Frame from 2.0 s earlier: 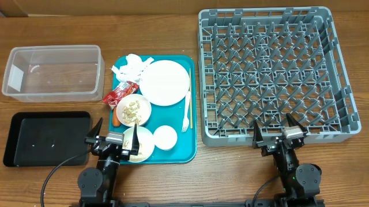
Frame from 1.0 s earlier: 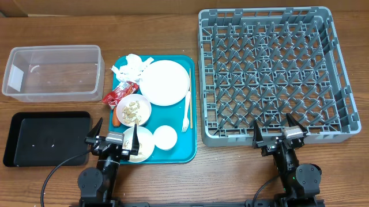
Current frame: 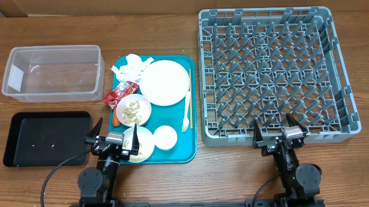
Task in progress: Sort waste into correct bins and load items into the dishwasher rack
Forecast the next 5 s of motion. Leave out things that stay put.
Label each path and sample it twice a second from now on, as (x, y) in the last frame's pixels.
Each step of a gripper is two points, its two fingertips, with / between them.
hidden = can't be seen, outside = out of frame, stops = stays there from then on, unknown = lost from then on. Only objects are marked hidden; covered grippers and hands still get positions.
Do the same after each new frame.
robot's left gripper: (102, 119)/(134, 125) (102, 119)/(134, 125) (102, 119)/(134, 125) (102, 119)/(134, 125) (102, 119)/(134, 125) (102, 119)/(134, 125) (133, 120)/(159, 141) (116, 116)/(149, 140) (115, 116)/(148, 140) (116, 119)/(149, 142) (116, 120)/(149, 143)
robot's right gripper: (255, 120)/(286, 114) (231, 142)/(252, 121) (229, 163)/(242, 131) (261, 125)/(291, 111) (294, 81)/(331, 89) (348, 90)/outside (340, 86)/(367, 107) (328, 77)/(351, 94) (310, 83)/(329, 89) (311, 76)/(326, 86) (314, 74)/(329, 90)

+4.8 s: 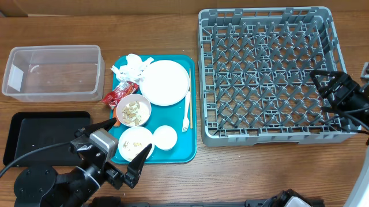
robot's left gripper: (116, 119)/(149, 142) (116, 120)/(149, 143) (101, 133)/(137, 141) (99, 112)/(131, 107) (127, 111)/(154, 105) (133, 114)/(160, 110) (142, 111)/(153, 110) (145, 109)/(152, 108) (147, 111)/(153, 110) (150, 110)/(150, 110) (149, 105)/(149, 105)
robot's right gripper: (311, 73)/(323, 86) (323, 79)/(342, 97) stops

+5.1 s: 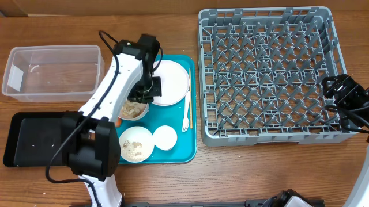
pink bowl: (131, 104) (102, 112) (73, 120) (70, 127) (64, 124) (54, 124) (48, 120) (50, 121) (57, 110) (94, 97) (117, 101)
robot's left gripper: (148, 103)/(148, 103) (116, 92)/(117, 92) (73, 106)/(73, 106) (71, 120)/(71, 119) (58, 117)/(58, 117) (45, 120)/(45, 120) (40, 118)/(40, 118) (40, 118)/(40, 118) (51, 111)/(51, 111) (102, 92)/(102, 92) (144, 95)/(144, 95)

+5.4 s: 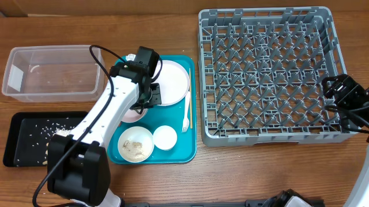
robot's left gripper: (147, 103)/(147, 103) (140, 110)/(148, 109) (115, 115)/(132, 112) (122, 148)/(147, 145) (129, 153)/(149, 150) (131, 141)/(150, 127) (135, 141)/(154, 120) (138, 140)/(154, 121) (142, 137)/(151, 126) (141, 137)/(150, 127) (143, 135)/(148, 129)

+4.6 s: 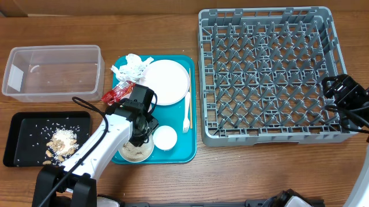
white bowl: (136, 144) (136, 144) (134, 145) (130, 141) (107, 122) (77, 111) (62, 115) (53, 122) (48, 116) (54, 113) (62, 98)
robot's left gripper: (141, 137)/(150, 128) (143, 135)/(148, 129) (145, 133)/(145, 133) (143, 130)/(143, 130) (135, 109)/(135, 109) (85, 98)/(85, 98) (60, 106)/(60, 106) (43, 118)/(43, 118) (38, 112)/(38, 112) (41, 113)/(41, 113) (55, 94)/(55, 94)

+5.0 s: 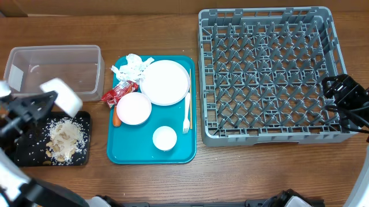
white bowl: (62, 98) (128, 125) (126, 141) (131, 144) stops
robot's left gripper: (55, 94)/(55, 94) (142, 121)/(142, 121) (142, 137)/(142, 137) (142, 140)/(148, 138) (125, 122)/(153, 116) (149, 129)/(166, 129) (146, 118)/(166, 118) (138, 108)/(167, 108) (102, 113)/(136, 106) (57, 137)/(83, 113) (49, 149)/(66, 118)

